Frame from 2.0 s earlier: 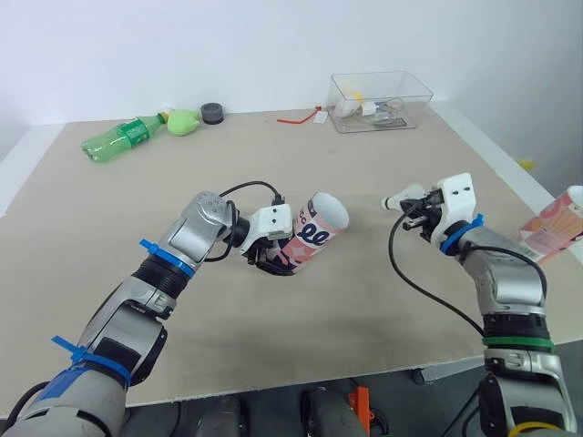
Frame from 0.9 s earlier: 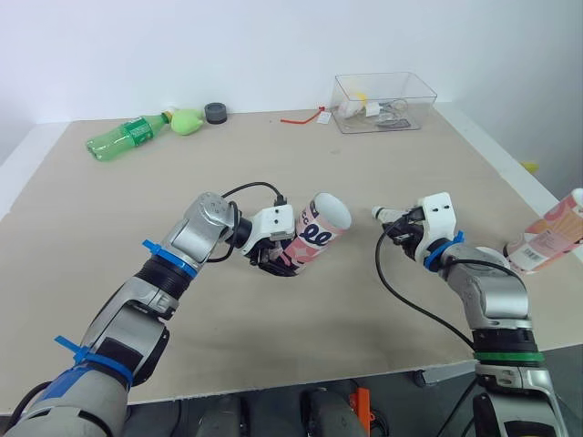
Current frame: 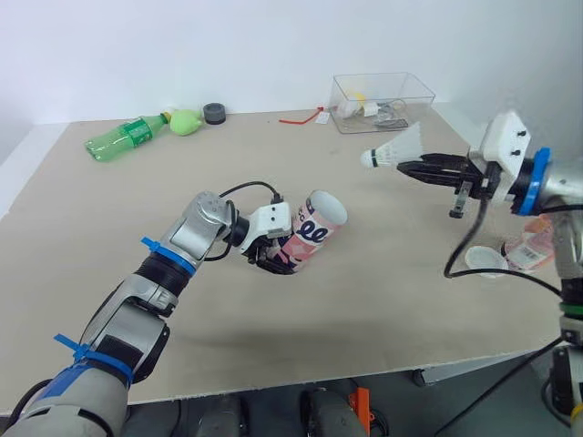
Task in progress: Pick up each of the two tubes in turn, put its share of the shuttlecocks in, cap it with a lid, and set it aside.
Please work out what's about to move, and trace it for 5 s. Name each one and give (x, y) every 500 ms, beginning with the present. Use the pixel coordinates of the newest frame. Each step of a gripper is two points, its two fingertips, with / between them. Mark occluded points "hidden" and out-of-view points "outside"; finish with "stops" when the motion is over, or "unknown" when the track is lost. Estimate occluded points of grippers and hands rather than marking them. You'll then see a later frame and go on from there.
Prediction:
white shuttlecock: (395, 150) (352, 184) (331, 201) (326, 204) (324, 213) (322, 220) (323, 221) (324, 222) hidden hidden hidden
left gripper: (294, 272)/(286, 241) (294, 272)/(285, 241) (293, 271)/(285, 240) (293, 271)/(285, 240) (295, 272)/(287, 241) (297, 273)/(289, 242) (298, 274)/(289, 243) (300, 275)/(291, 244) (300, 275)/(292, 244) (304, 273)/(295, 243) (314, 270)/(303, 241)
right gripper: (397, 168)/(407, 159) (359, 201)/(368, 192) (335, 216)/(344, 206) (327, 217)/(336, 207) (354, 203)/(360, 168) (379, 198)/(391, 152) (369, 208)/(382, 185) (333, 220)/(331, 216) (312, 239)/(310, 235) (319, 231)/(316, 227) (345, 199)/(345, 195)

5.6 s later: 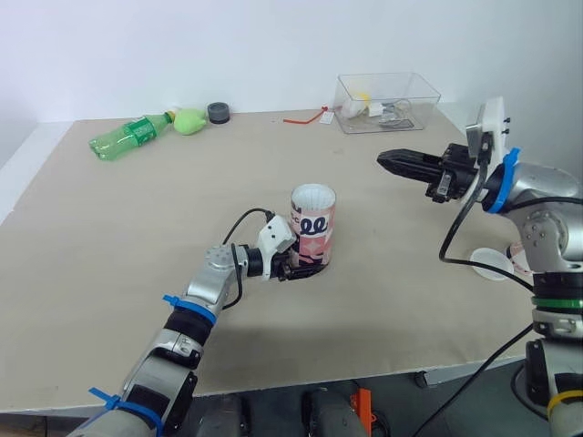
pink tube with dark lettering: (312, 228) (315, 230) (323, 249) (326, 251) (329, 254) (331, 255) (331, 254) (330, 249) (327, 233) (324, 229) (315, 242)
white shuttlecock: (313, 209) (317, 213) (326, 230) (329, 233) (331, 236) (333, 238) (333, 236) (333, 232) (330, 216) hidden hidden
white round lid: (488, 262) (488, 262) (488, 262) (488, 262) (488, 262) (481, 254) (447, 214) (409, 180) (361, 176) (335, 187) (324, 208)
left gripper: (327, 265)/(312, 239) (328, 263)/(310, 239) (333, 284)/(318, 256) (335, 288)/(321, 258) (336, 291)/(324, 261) (337, 294)/(326, 263) (337, 292)/(326, 261) (336, 287)/(325, 257) (333, 269)/(321, 242) (330, 264)/(317, 238) (324, 278)/(309, 251)
right gripper: (377, 161)/(379, 157) (383, 201)/(385, 198) (424, 250)/(430, 247) (445, 260)/(450, 255) (466, 270)/(470, 262) (477, 270)/(480, 261) (448, 230)/(450, 223) (416, 198)/(417, 192) (375, 194)/(373, 188) (355, 204)/(352, 199) (348, 223)/(343, 218)

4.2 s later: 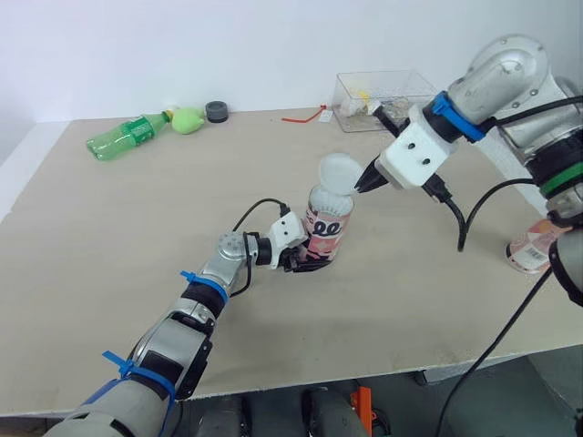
pink tube with dark lettering: (326, 227) (321, 233) (312, 245) stops
white round lid: (342, 174) (330, 195) (320, 212) (305, 211) (312, 212) (319, 213) (323, 214) (319, 214) stops
left gripper: (332, 261)/(319, 236) (328, 268)/(314, 242) (322, 281)/(307, 254) stops
right gripper: (358, 192)/(355, 187) (353, 212)/(349, 207) (343, 226)/(339, 222) (330, 224)/(325, 219) (336, 225)/(332, 221) (343, 225)/(338, 222) (347, 230)/(343, 227) (343, 229)/(338, 224) (351, 235)/(326, 223) (337, 211)/(323, 202) (323, 188)/(321, 181)

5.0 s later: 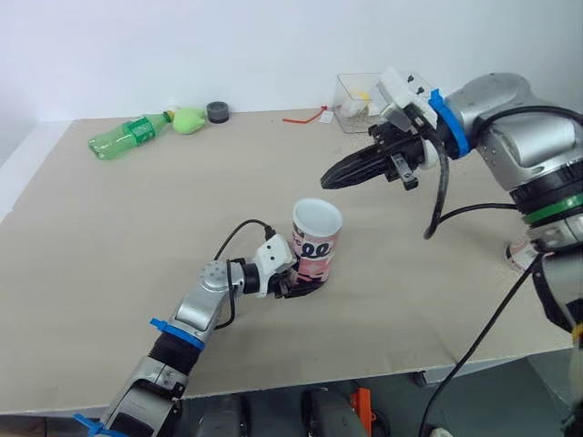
pink tube with dark lettering: (315, 244) (314, 244) (314, 245) (309, 246) (306, 246) (307, 247) (308, 248) (307, 248) (305, 249) (301, 250) (289, 248)
white round lid: (318, 217) (317, 218) (315, 219) (312, 220) (309, 221) (309, 222) (312, 223) (310, 223) (308, 225) (304, 225) (291, 223)
left gripper: (324, 282)/(309, 255) (323, 283)/(308, 255) (323, 283)/(307, 256) (319, 283)/(303, 256) (317, 282)/(301, 256) (318, 283)/(302, 256) (316, 287)/(301, 255) (302, 294)/(288, 255) (280, 300)/(266, 260) (277, 301)/(263, 262) (277, 303)/(263, 264)
right gripper: (323, 188)/(321, 181) (316, 203)/(313, 197) (308, 218)/(305, 213) (302, 223)/(300, 218) (299, 225)/(296, 219) (327, 205)/(325, 199) (361, 212)/(365, 196) (336, 277)/(345, 246) (310, 292)/(316, 258) (292, 294)/(303, 260) (277, 290)/(291, 258)

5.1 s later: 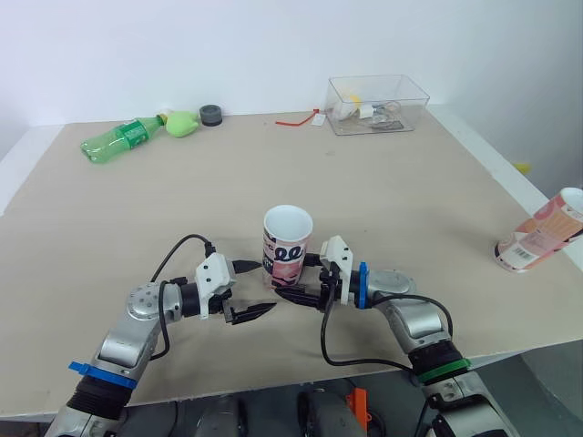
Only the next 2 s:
pink tube with dark lettering: (286, 248) (285, 248) (329, 233) (385, 215) (440, 197)
white round lid: (288, 223) (288, 225) (337, 209) (398, 189) (459, 169)
left gripper: (277, 303)/(262, 264) (275, 302)/(261, 264) (279, 300)/(264, 261) (284, 297)/(269, 257) (289, 294)/(274, 254)
right gripper: (274, 290)/(288, 258) (275, 288)/(289, 260) (313, 275)/(332, 254) (359, 259)/(386, 245) (406, 244)/(439, 237)

